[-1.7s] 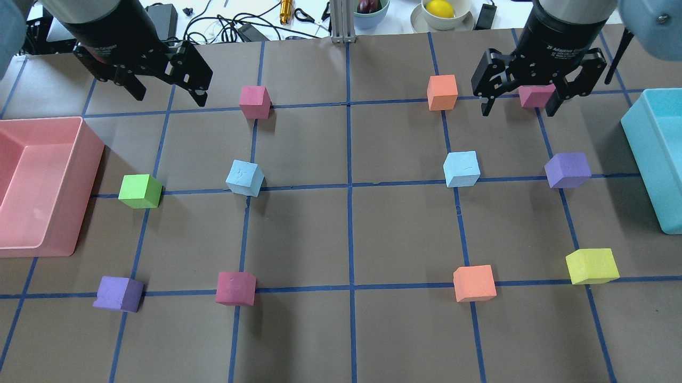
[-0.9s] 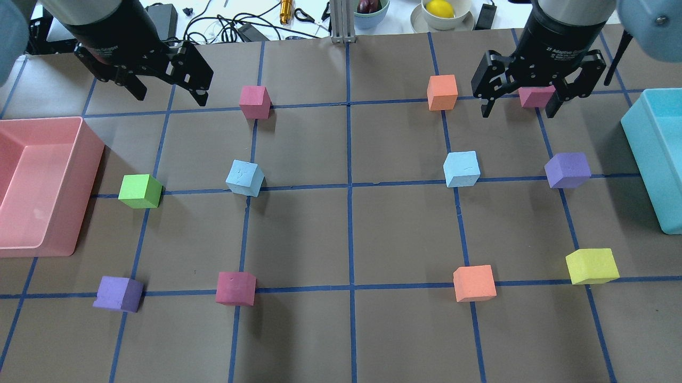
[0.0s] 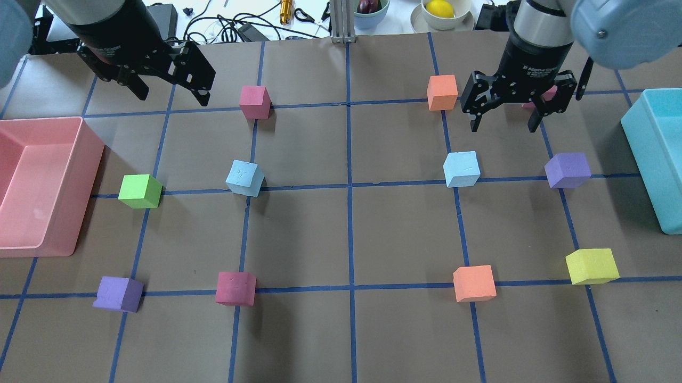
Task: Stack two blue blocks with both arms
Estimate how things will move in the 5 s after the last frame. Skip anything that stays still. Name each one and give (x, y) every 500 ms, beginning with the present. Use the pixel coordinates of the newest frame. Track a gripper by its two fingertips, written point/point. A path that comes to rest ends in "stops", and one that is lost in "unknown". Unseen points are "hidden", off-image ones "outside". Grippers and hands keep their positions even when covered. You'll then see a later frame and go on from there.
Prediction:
light blue block: (461, 169) (461, 169) (461, 169) (461, 169) (460, 156) (427, 150) (381, 147) (352, 148) (348, 152) stops
robot's left gripper: (149, 96)/(205, 101) (150, 97)/(206, 102) (149, 96)/(205, 101) (146, 96)/(202, 100) (146, 96)/(203, 101) (146, 96)/(202, 100) (146, 97)/(202, 101) (144, 97)/(200, 102) (159, 110)/(211, 114) (191, 131)/(235, 135) (213, 148)/(251, 152)
robot's right gripper: (476, 127)/(529, 127) (455, 135)/(498, 136) (446, 155)/(484, 156) (445, 166)/(482, 167) (453, 159)/(476, 158) (415, 132)/(438, 131) (360, 135)/(382, 136) (343, 145)/(364, 148) (341, 149)/(362, 152) (341, 138)/(377, 143) (403, 105)/(446, 110)

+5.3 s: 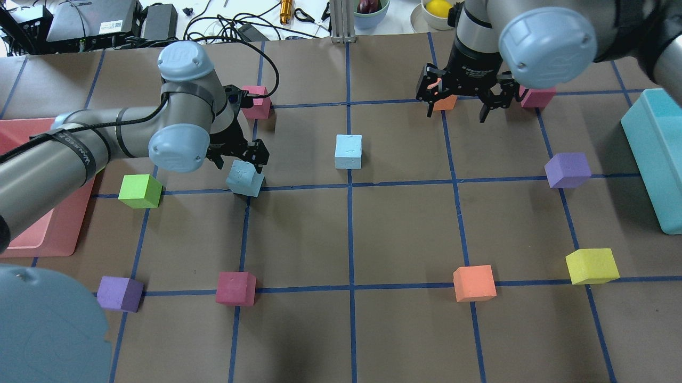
light blue block: (245, 178) (245, 175) (246, 165) (285, 134) (324, 127) (342, 134) (347, 140) stops
robot's left gripper: (223, 166)/(259, 170) (234, 182)/(262, 185) (238, 167)/(259, 169) (272, 136)/(295, 135) (322, 129)/(344, 126) (335, 137)/(356, 135) (338, 143)/(360, 141) (338, 145)/(359, 143) (323, 125)/(358, 121) (279, 97)/(322, 93) (214, 88)/(266, 88)
robot's right gripper: (432, 112)/(480, 117) (448, 114)/(500, 118) (455, 110)/(509, 113) (463, 118)/(518, 118) (477, 122)/(532, 120) stops

